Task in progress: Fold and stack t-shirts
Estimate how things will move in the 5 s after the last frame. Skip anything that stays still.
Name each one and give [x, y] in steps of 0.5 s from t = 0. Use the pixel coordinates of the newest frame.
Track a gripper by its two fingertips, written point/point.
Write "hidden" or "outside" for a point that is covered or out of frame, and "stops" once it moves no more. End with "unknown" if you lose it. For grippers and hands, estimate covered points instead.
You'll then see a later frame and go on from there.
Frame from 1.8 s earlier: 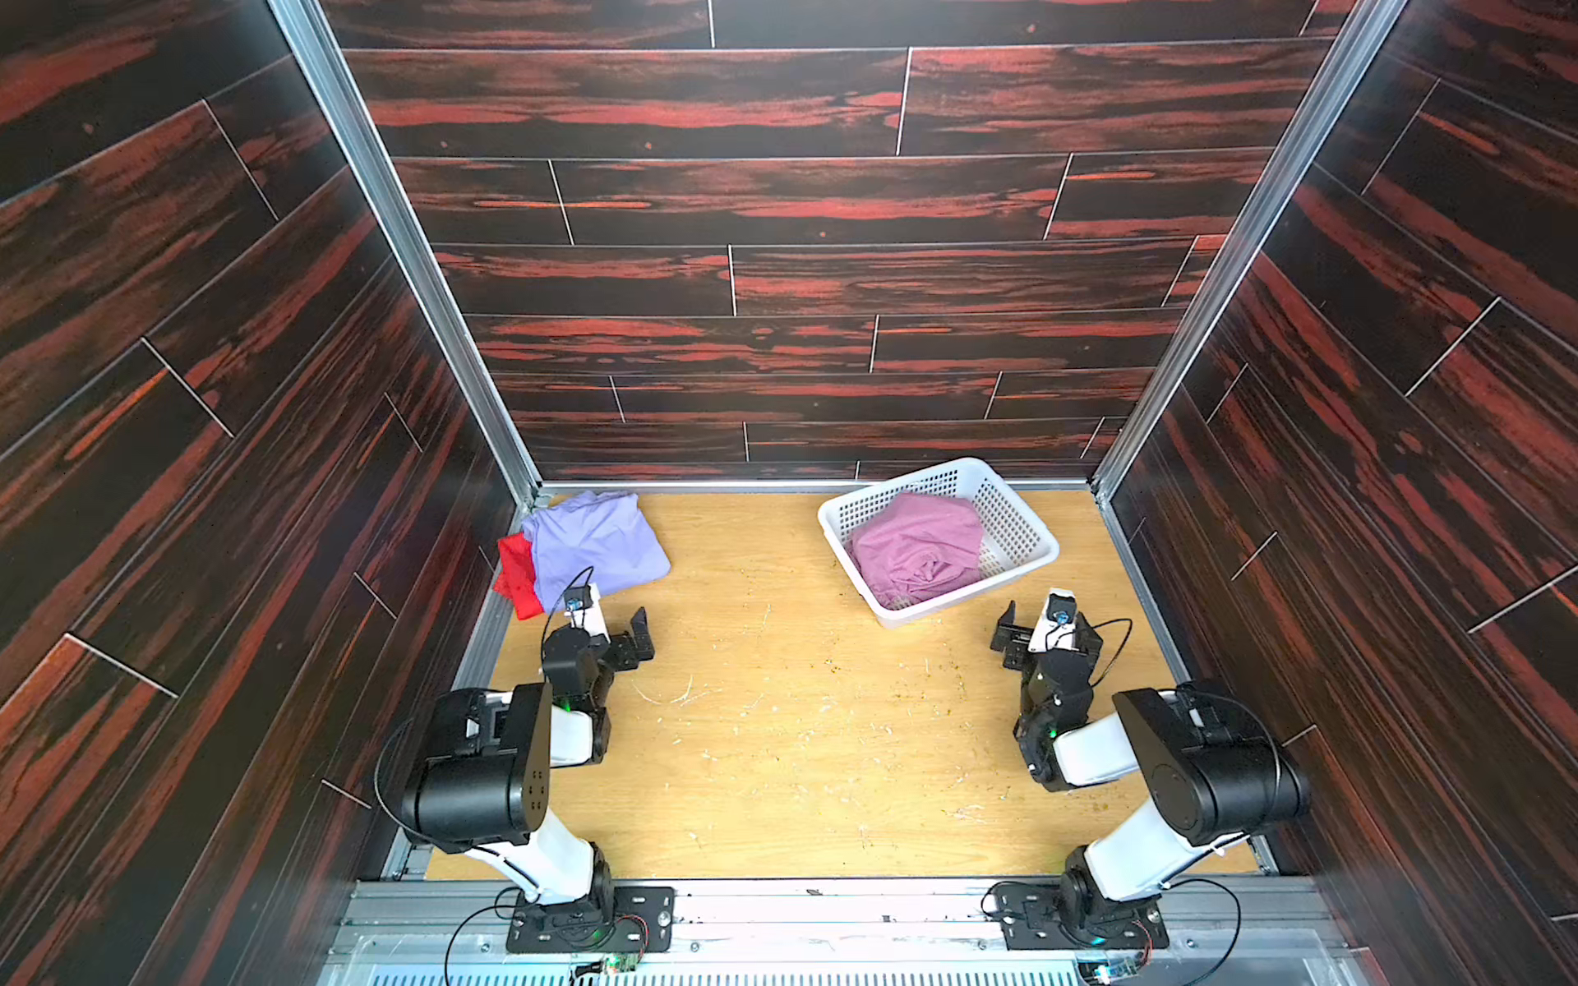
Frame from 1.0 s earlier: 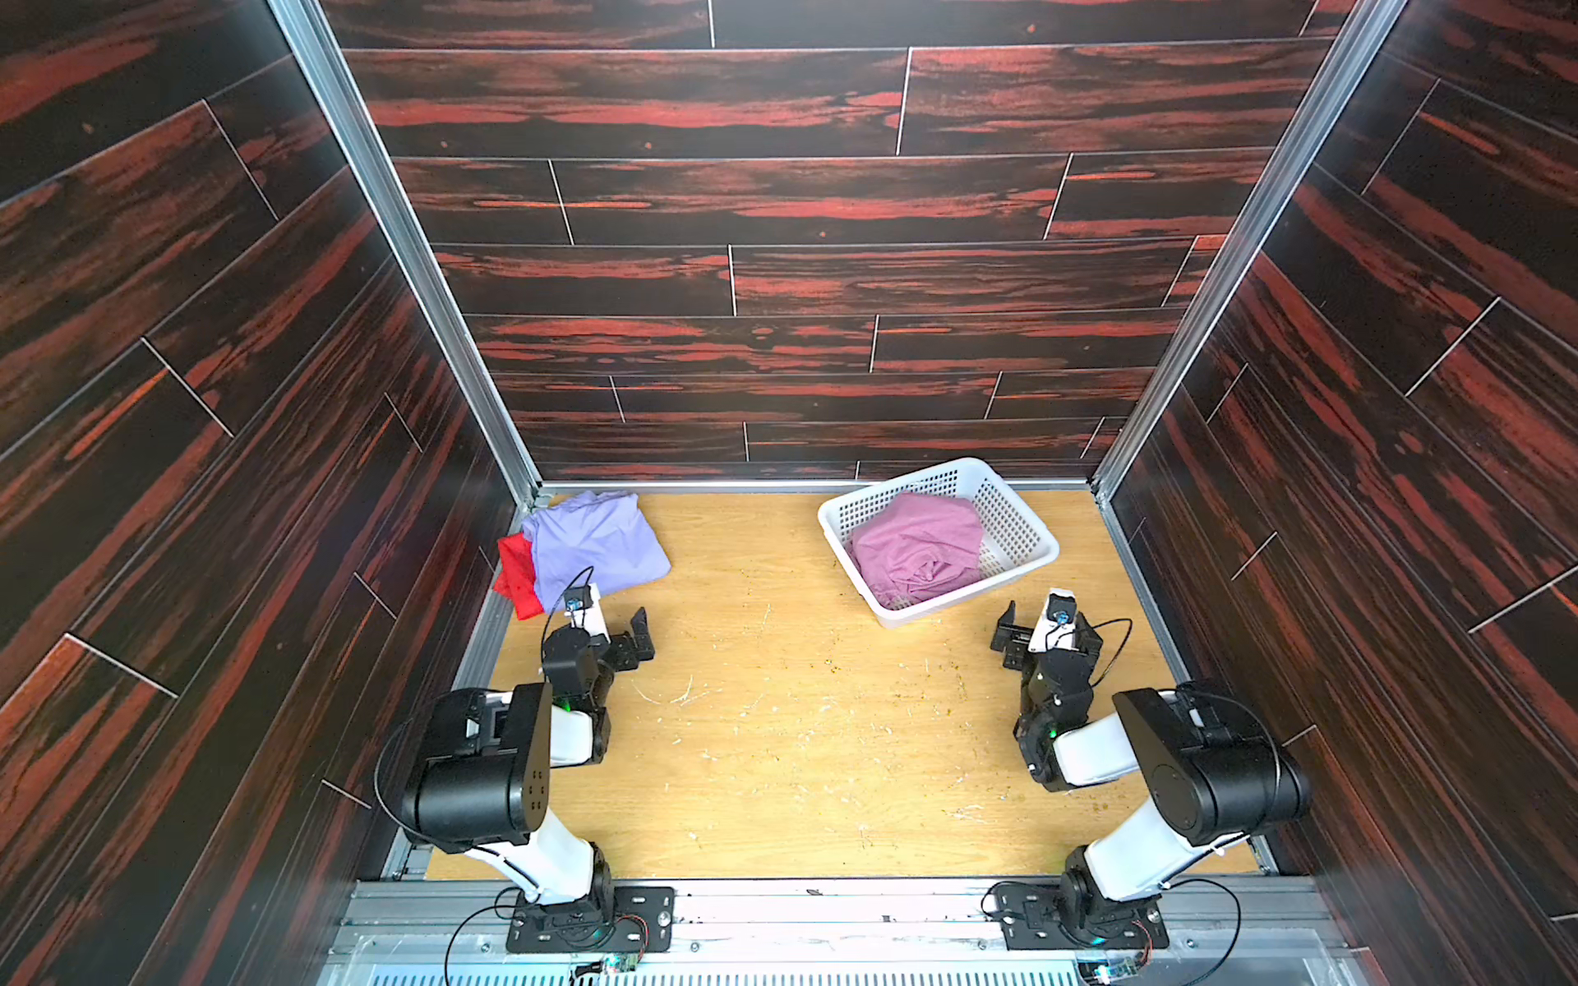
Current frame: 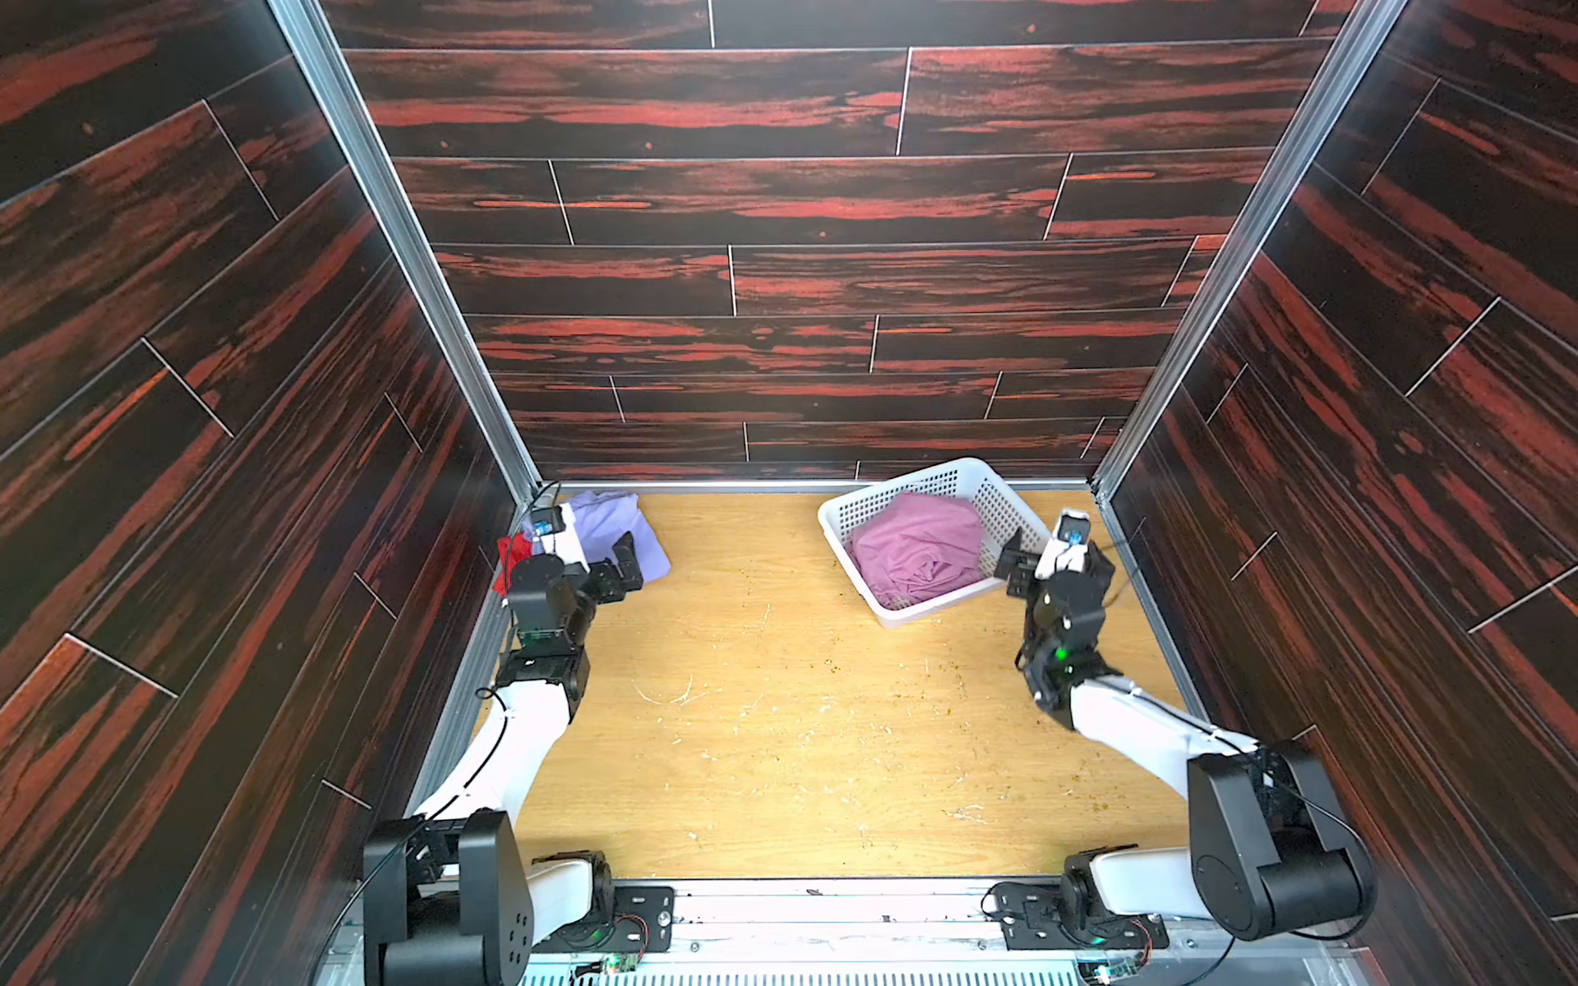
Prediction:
white plastic basket: [939, 537] [939, 537] [939, 537] [939, 537] [942, 533] [945, 526] [949, 519] [996, 519] [1022, 519] stops
pink t-shirt: [917, 547] [917, 547] [917, 547] [917, 547] [921, 542] [927, 533] [933, 524] [983, 521] [1008, 519] [1002, 517] [993, 514]
robot's left gripper: [571, 546]/[632, 536] [655, 573]/[712, 567] [680, 564]/[737, 560] [683, 567]/[740, 563] [681, 565]/[738, 560] [682, 565]/[739, 560] [690, 558]/[746, 552] [695, 557]/[751, 550] [652, 561]/[712, 552] [629, 558]/[688, 544] [633, 565]/[690, 550]
robot's right gripper: [1019, 531]/[1088, 540] [1002, 524]/[1061, 525] [1034, 491]/[1091, 493] [1024, 496]/[1077, 499] [1006, 522]/[1057, 525] [1013, 516]/[1062, 520] [1025, 511]/[1079, 516] [1118, 548]/[1173, 563] [1059, 500]/[1117, 513] [1014, 484]/[1067, 497] [990, 531]/[1034, 542]

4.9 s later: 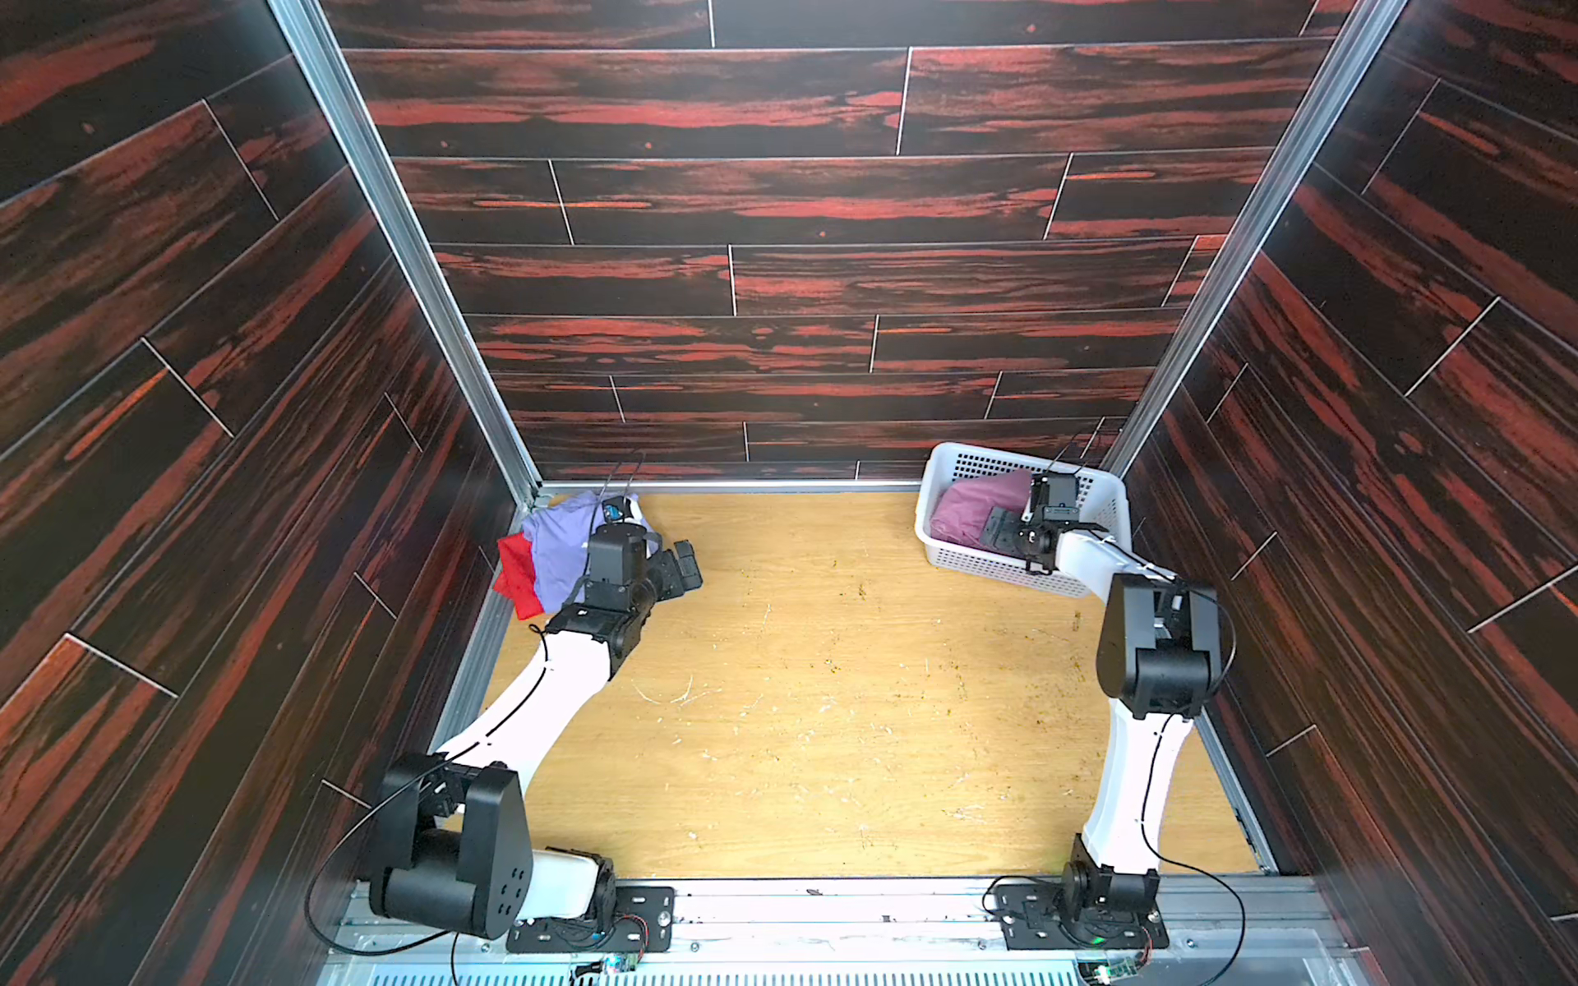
pink t-shirt: [999, 515] [969, 511] [940, 508] [888, 592] [837, 723] [840, 724] [840, 725] [839, 725] [838, 709] [841, 648] [856, 605]
robot's left gripper: [632, 565]/[690, 550] [635, 568]/[692, 552] [641, 566]/[699, 552] [643, 560]/[702, 547] [654, 568]/[713, 558] [758, 692]/[811, 697] [763, 742]/[801, 749] [787, 719]/[788, 720] [773, 709]/[774, 709] [736, 537]/[738, 537] [704, 507]/[705, 508]
robot's right gripper: [990, 527]/[1040, 539] [1015, 505]/[1016, 505] [1028, 385]/[1029, 385] [901, 531]/[902, 531] [808, 683]/[856, 658] [853, 585]/[916, 573] [878, 626]/[940, 616] [873, 667]/[929, 657] [885, 661]/[885, 661] [933, 498]/[935, 498] [1000, 499]/[1002, 498]

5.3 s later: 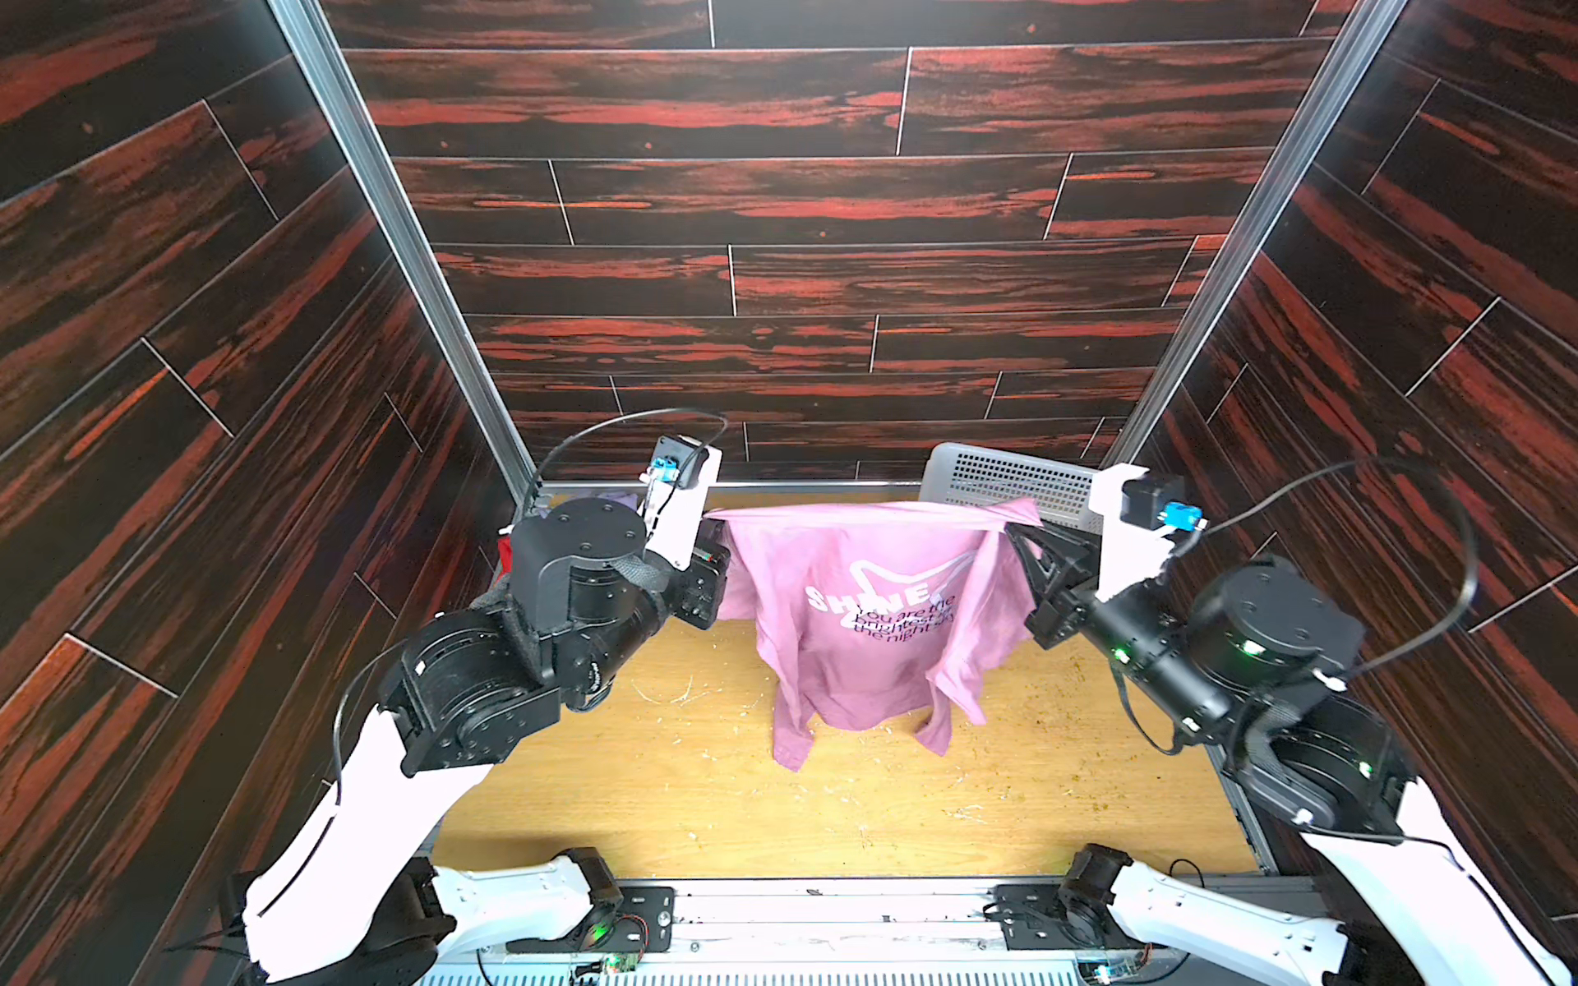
pink t-shirt: [870, 611] [868, 582] [932, 590] [877, 687] [838, 693] [817, 675] [795, 664] stops
robot's left gripper: [714, 517]/[716, 518] [745, 466]/[746, 467] [777, 449]/[779, 451] [720, 565]/[721, 566] [675, 589]/[676, 589] [632, 598]/[688, 597] [618, 612]/[685, 613] [624, 662]/[690, 660] [618, 676]/[684, 672] [623, 655]/[689, 651] [721, 604]/[776, 606]
robot's right gripper: [1014, 515]/[1015, 515] [1029, 495]/[1031, 495] [1157, 474]/[1159, 473] [919, 552]/[921, 552] [814, 535]/[815, 535] [798, 512]/[832, 500] [827, 545]/[885, 528] [829, 757]/[877, 730] [823, 818]/[872, 789] [831, 798]/[885, 769] [910, 673]/[978, 674]

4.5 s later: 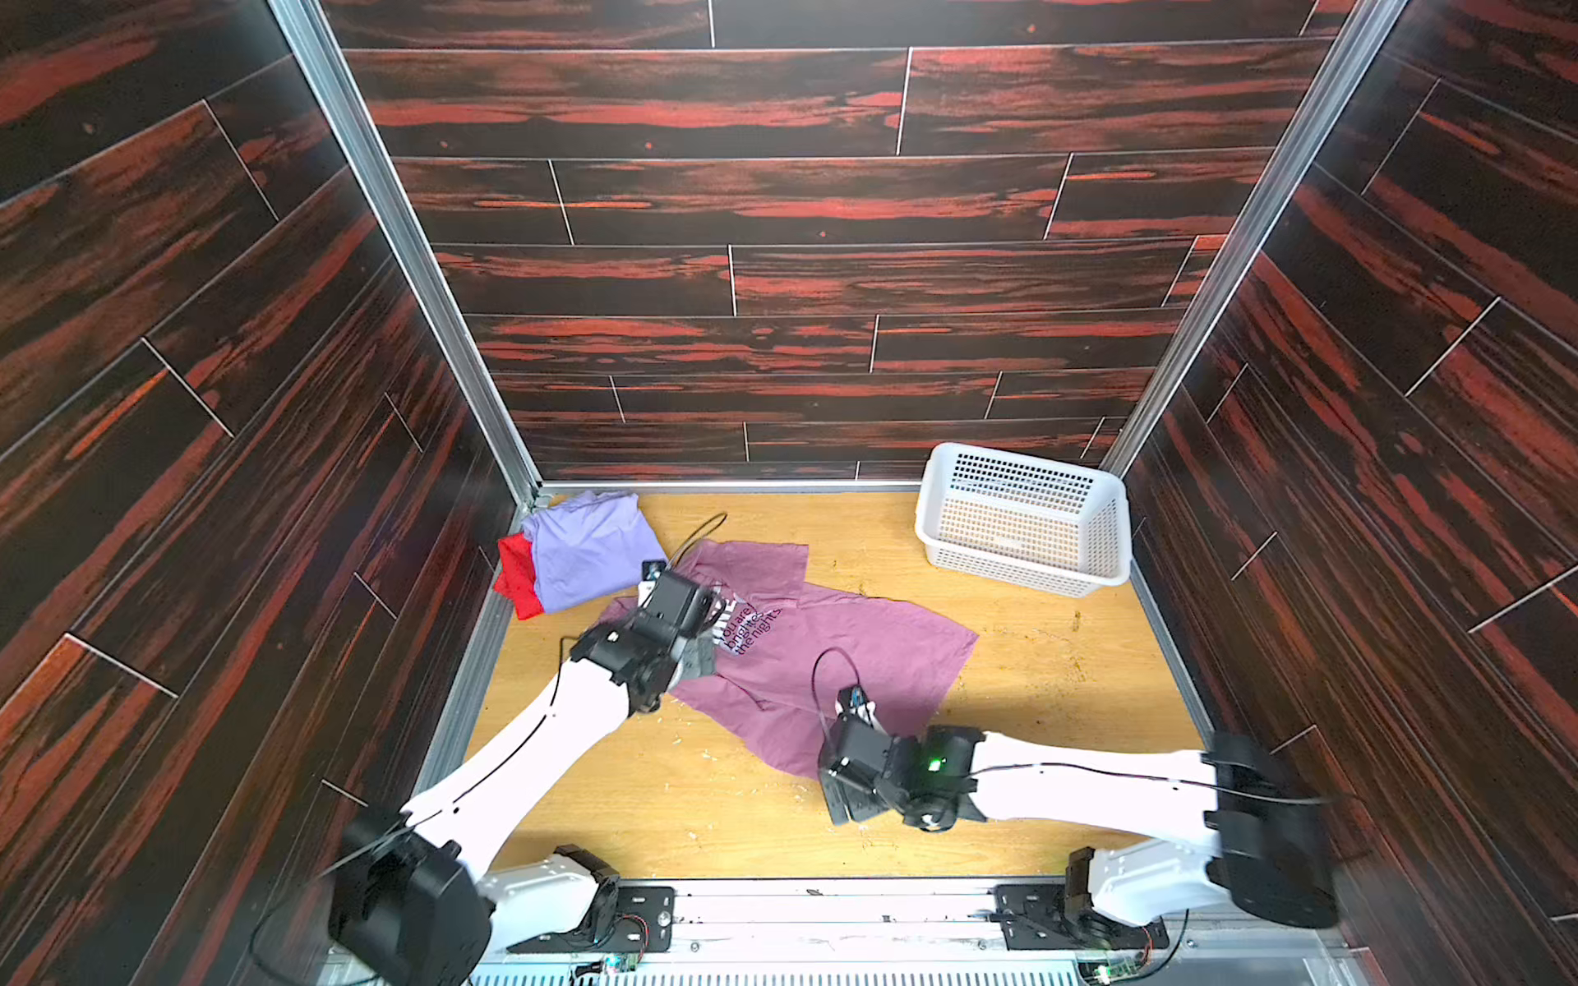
robot's left gripper: [628, 648]/[694, 644] [723, 606]/[777, 608] [756, 524]/[802, 523] [778, 555]/[818, 559] [773, 562]/[811, 567] [775, 557]/[808, 561] [791, 557]/[791, 557] [783, 554]/[802, 556] [773, 551]/[820, 555] [786, 556]/[786, 556] [772, 559]/[773, 560]
robot's right gripper: [827, 790]/[883, 761] [922, 669]/[989, 672] [941, 638]/[1003, 643] [927, 643]/[984, 646] [925, 642]/[981, 645] [939, 651]/[995, 654] [955, 665]/[1008, 670] [946, 647]/[996, 651] [942, 643]/[990, 647] [944, 643]/[990, 646] [965, 646]/[974, 646]

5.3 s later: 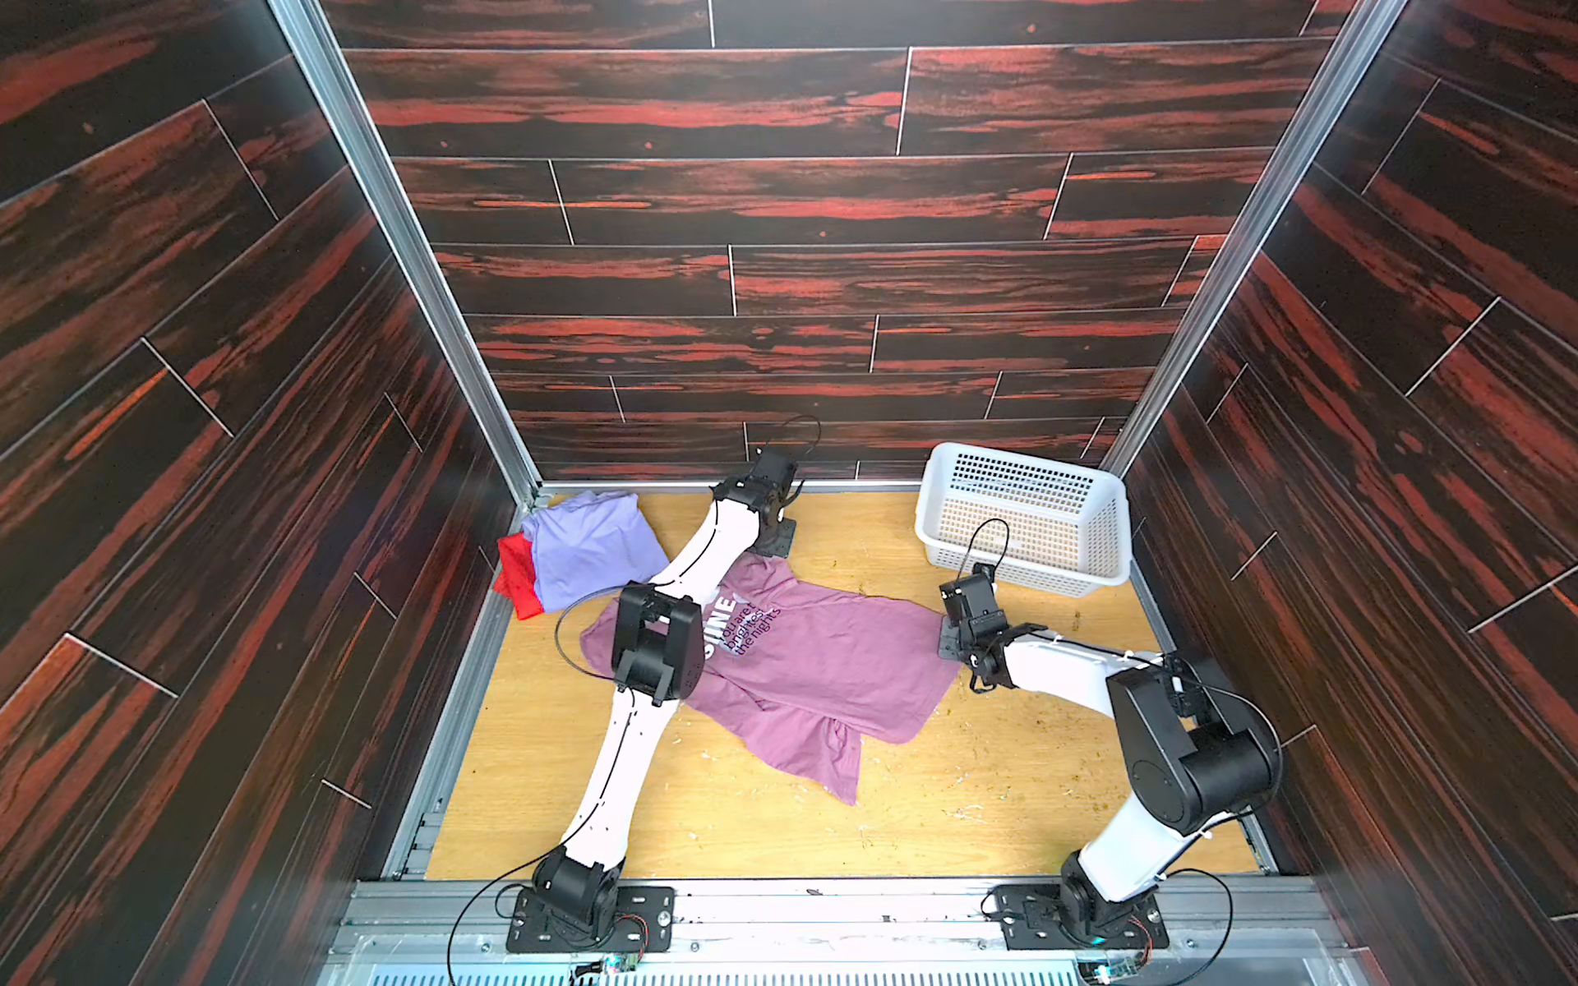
pink t-shirt: [789, 661] [789, 661] [791, 657] [812, 595] [826, 583] [820, 621] [835, 609] [865, 581] [842, 674] [811, 705] [793, 683]
robot's left gripper: [765, 544]/[766, 545] [761, 541]/[763, 542] [755, 537]/[756, 537] [693, 442]/[694, 442] [573, 433]/[576, 434] [503, 456]/[506, 456] [543, 387]/[546, 387] [442, 432]/[444, 432] [553, 421]/[555, 421] [664, 542]/[665, 542] [674, 463]/[676, 462]
robot's right gripper: [962, 630]/[975, 631] [947, 631]/[991, 635] [952, 627]/[952, 627] [988, 518]/[988, 518] [1080, 508]/[1081, 508] [1210, 535]/[1210, 535] [1136, 506]/[1136, 506] [1278, 511]/[1279, 511] [1175, 511]/[1175, 511] [986, 596]/[986, 596] [950, 557]/[951, 557]

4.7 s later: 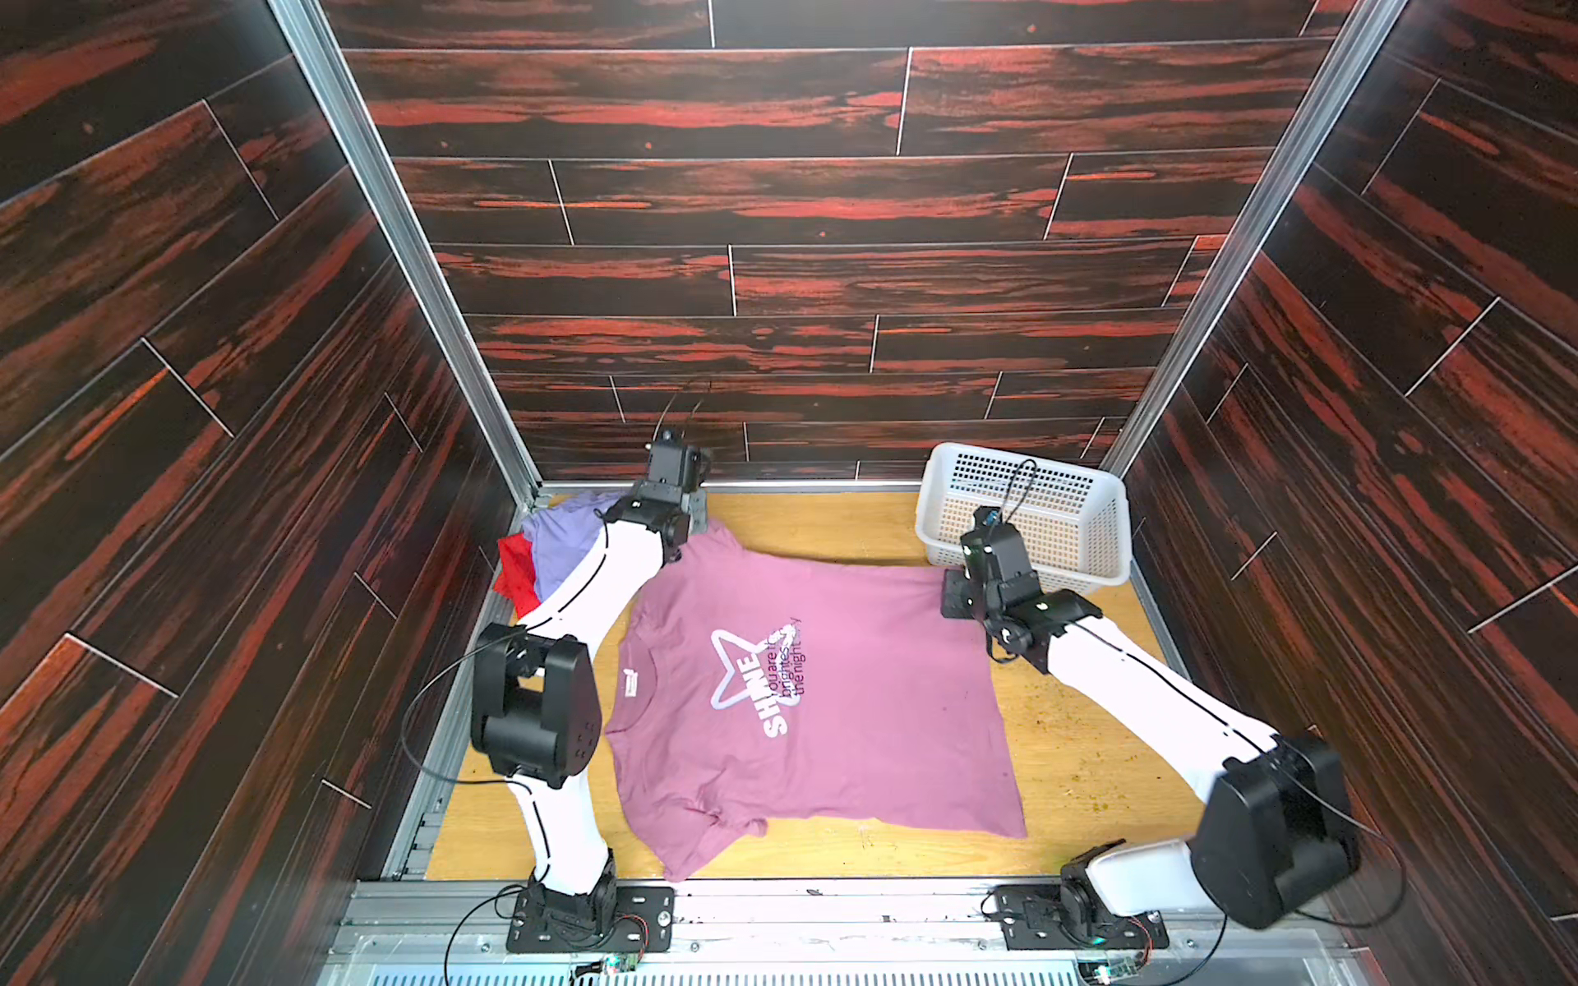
pink t-shirt: [799, 693] [789, 677] [779, 661] [777, 687] [777, 703] stops
robot's left gripper: [672, 503]/[673, 503] [668, 456]/[670, 456] [669, 464]/[671, 464] [651, 524]/[652, 524] [667, 586]/[668, 586] [661, 635]/[673, 635] [638, 623]/[702, 621] [680, 661]/[706, 660] [674, 674]/[704, 671] [684, 672]/[696, 670] [692, 672]/[694, 672]
robot's right gripper: [963, 576]/[963, 576] [944, 549]/[944, 549] [948, 560]/[948, 560] [956, 598]/[956, 598] [949, 619]/[949, 619] [950, 637]/[954, 637] [938, 644]/[970, 641] [940, 644]/[966, 642] [936, 646]/[961, 644] stops

